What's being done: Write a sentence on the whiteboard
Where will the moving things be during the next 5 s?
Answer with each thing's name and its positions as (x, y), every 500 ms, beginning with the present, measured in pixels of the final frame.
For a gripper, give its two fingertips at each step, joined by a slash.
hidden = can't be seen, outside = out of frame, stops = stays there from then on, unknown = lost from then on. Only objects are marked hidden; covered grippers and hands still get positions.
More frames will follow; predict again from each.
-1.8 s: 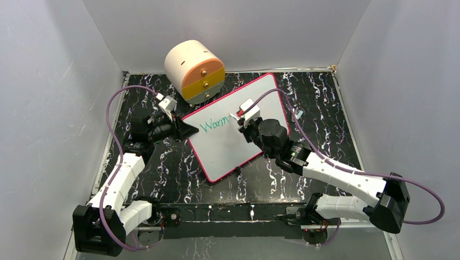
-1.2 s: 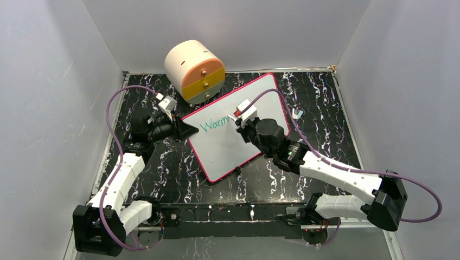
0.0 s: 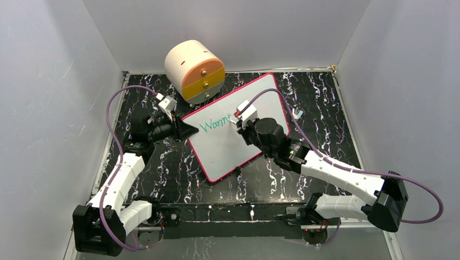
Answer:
white marker pen: (239, 125) (240, 124) (241, 120) (240, 117) (239, 115) (240, 118) (243, 124) (244, 126) (243, 123) stops
robot's right gripper: (239, 124)/(240, 123) (240, 124)/(241, 123) (241, 118)/(242, 118) (239, 116)/(240, 115) (239, 114)/(240, 113) (240, 117)/(241, 116) (242, 122)/(243, 121) (243, 124)/(244, 123) (242, 120)/(243, 120) stops

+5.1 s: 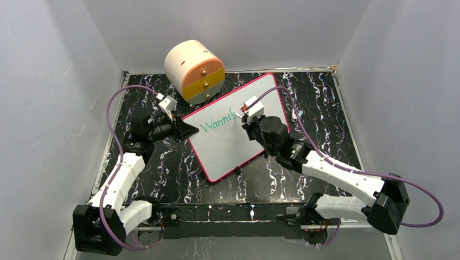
white marker pen: (244, 120) (246, 121) (250, 120) (253, 119) (257, 117) (258, 113) (257, 110) (256, 109) (254, 110) (254, 113) (255, 118)
robot's right gripper: (244, 119)/(245, 118) (245, 121)/(246, 120) (246, 122)/(247, 121) (253, 117)/(254, 116) (256, 116)/(257, 115) (257, 110)/(259, 110) (256, 107)/(258, 107) (255, 106)/(256, 106) (252, 107)/(253, 106) (254, 112)/(255, 111) (254, 117)/(255, 117)

